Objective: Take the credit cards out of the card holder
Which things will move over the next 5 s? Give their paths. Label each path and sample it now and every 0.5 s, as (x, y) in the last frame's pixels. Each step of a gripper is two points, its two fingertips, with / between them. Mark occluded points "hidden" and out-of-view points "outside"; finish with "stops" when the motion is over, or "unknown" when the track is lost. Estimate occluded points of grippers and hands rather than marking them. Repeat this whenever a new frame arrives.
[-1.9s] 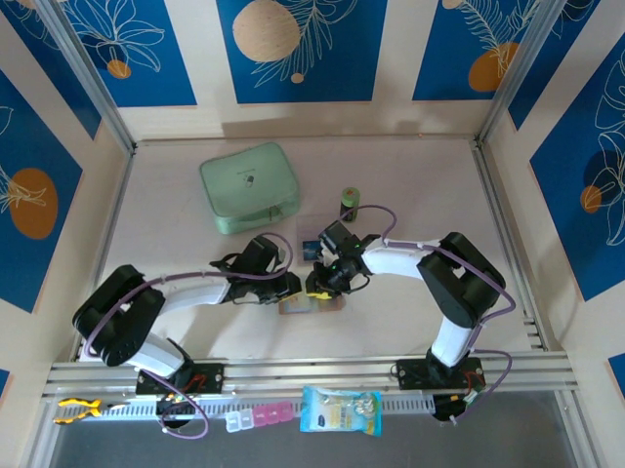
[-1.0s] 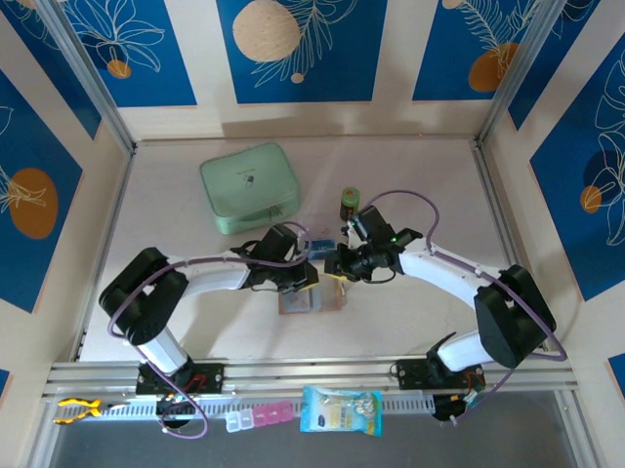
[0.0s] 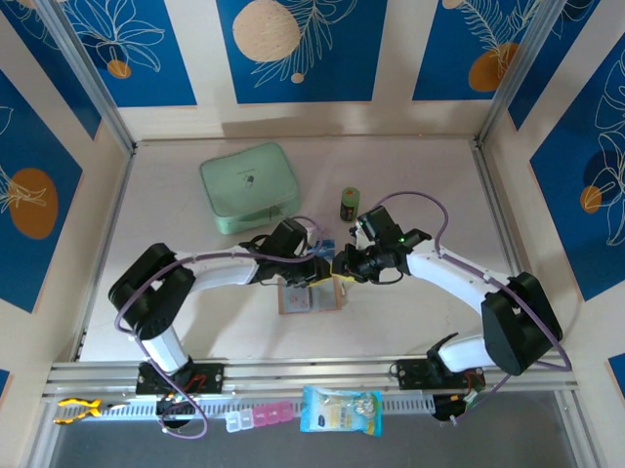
robot's left gripper: (326, 274)/(333, 272) (301, 278)/(306, 275) (290, 286)/(293, 285) stops
robot's right gripper: (342, 261)/(349, 264) (323, 266)/(330, 268) (311, 278)/(318, 280) (310, 280)/(315, 281) (310, 280)/(314, 281) (313, 279)/(318, 280) (316, 275)/(320, 275) (317, 273)/(322, 274) (313, 274)/(318, 275) stops

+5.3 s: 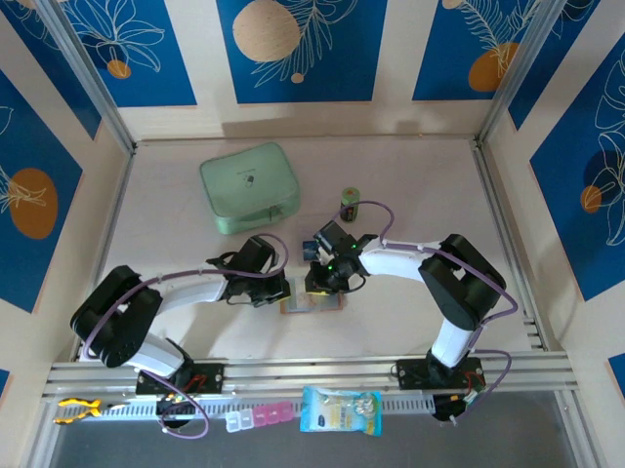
pale pink patterned card: (307, 292) (307, 292) (307, 292) (307, 292) (307, 292) (307, 292) (309, 287) (314, 280) (318, 273) (320, 257) (321, 236)
robot's left gripper: (290, 289)/(290, 289) (294, 284)/(294, 284) (299, 288)/(299, 288) (299, 289)/(299, 289) (298, 289)/(298, 289) (298, 289)/(298, 289) (298, 289)/(298, 289) (298, 289)/(298, 289) (296, 288)/(297, 288) (287, 282)/(288, 282) (272, 279)/(275, 278)
robot's right gripper: (316, 279)/(321, 279) (316, 272)/(322, 273) (322, 271)/(329, 273) (320, 277)/(327, 278) (319, 278)/(325, 279) (318, 278)/(322, 279) (325, 275)/(327, 276) (331, 273)/(331, 273) (331, 259)/(331, 259) (335, 246)/(335, 246) (337, 222)/(337, 221)

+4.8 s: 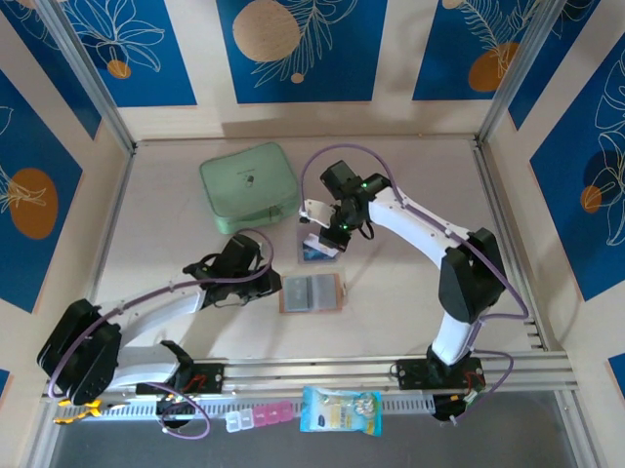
pale pink patterned card: (321, 246) (321, 227) (320, 227) (319, 228) (318, 231) (318, 231) (318, 231) (318, 231) (318, 231) hidden hidden
robot's left gripper: (278, 280)/(280, 279) (267, 278)/(270, 277) (264, 277)/(267, 275) (265, 280)/(269, 278) (275, 279)/(277, 278) (281, 283)/(282, 283) (285, 286)/(286, 286) (284, 289)/(284, 289) stops
robot's right gripper: (335, 231)/(336, 231) (334, 212)/(334, 211) (332, 214)/(333, 214) (331, 216)/(332, 211) (324, 220)/(327, 217) (322, 239)/(325, 239) (319, 255)/(323, 256) (314, 263)/(323, 265) (307, 271)/(315, 273) (301, 278)/(310, 280) (300, 281)/(310, 283)

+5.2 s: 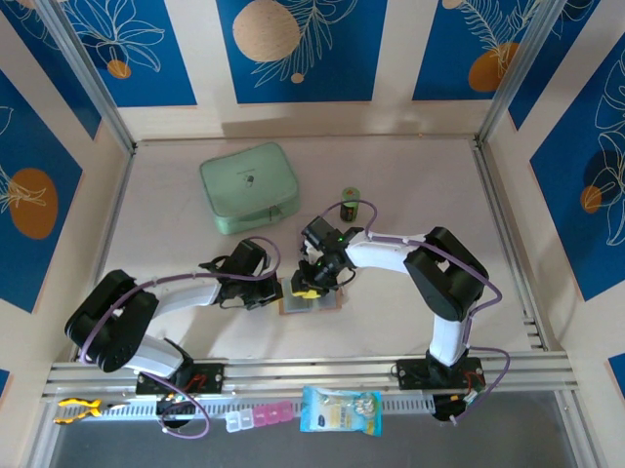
robot's left gripper: (283, 292)/(283, 292) (283, 292)/(283, 292) (283, 292)/(283, 292) (282, 291)/(282, 291) (281, 287)/(286, 285) (293, 283)/(299, 279) (298, 287)/(301, 285) (299, 285)/(302, 283) (311, 278)/(317, 274) (320, 275)/(328, 269) (312, 279)/(320, 275)
robot's right gripper: (301, 283)/(310, 284) (305, 281)/(314, 282) (308, 280)/(316, 280) (314, 281)/(320, 281) (315, 283)/(321, 283) (315, 282)/(321, 283) (315, 282)/(321, 283) (319, 266)/(326, 266) (335, 258)/(341, 260) (339, 256)/(346, 258) (332, 264)/(339, 265)

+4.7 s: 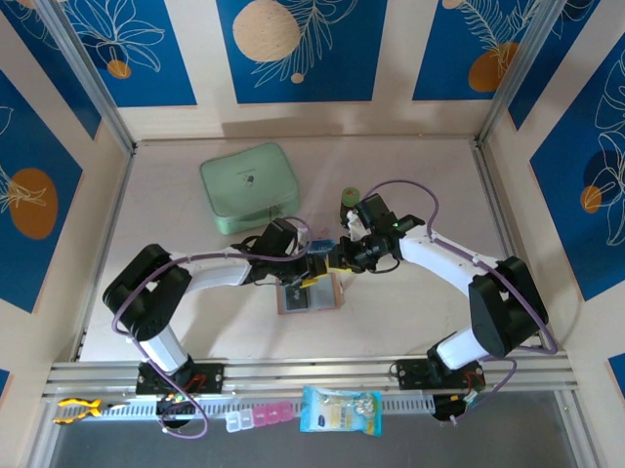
robot's left gripper: (320, 275)/(328, 269) (304, 281)/(310, 277) (291, 284)/(293, 283) (290, 287)/(291, 287) (289, 288)/(290, 287) (289, 288)/(290, 287) (289, 288)/(291, 286) (286, 289)/(287, 289) stops
robot's right gripper: (338, 256)/(345, 258) (327, 266)/(333, 267) (314, 275)/(320, 276) (309, 278)/(315, 279) (307, 280)/(313, 280) (307, 280)/(314, 281) (311, 280)/(318, 280) (308, 277)/(315, 277) stops

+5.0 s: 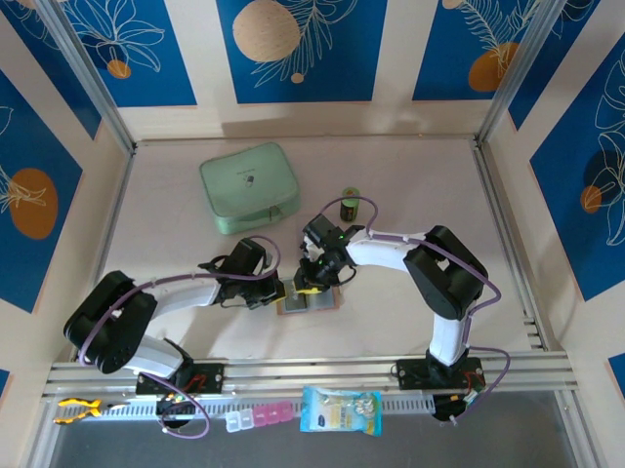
black credit card: (296, 294) (297, 294) (301, 293) (303, 293) (303, 293) (303, 293) (302, 293) (302, 293) (302, 292) (309, 290) (312, 289)
robot's right gripper: (305, 280)/(311, 280) (301, 281)/(308, 281) (306, 280)/(313, 280) (308, 280)/(315, 280) (310, 271)/(317, 272) (317, 275)/(323, 276) (315, 279)/(322, 280) (313, 280)/(318, 282) (313, 281)/(315, 281) (324, 277)/(325, 277) (326, 272)/(327, 272)

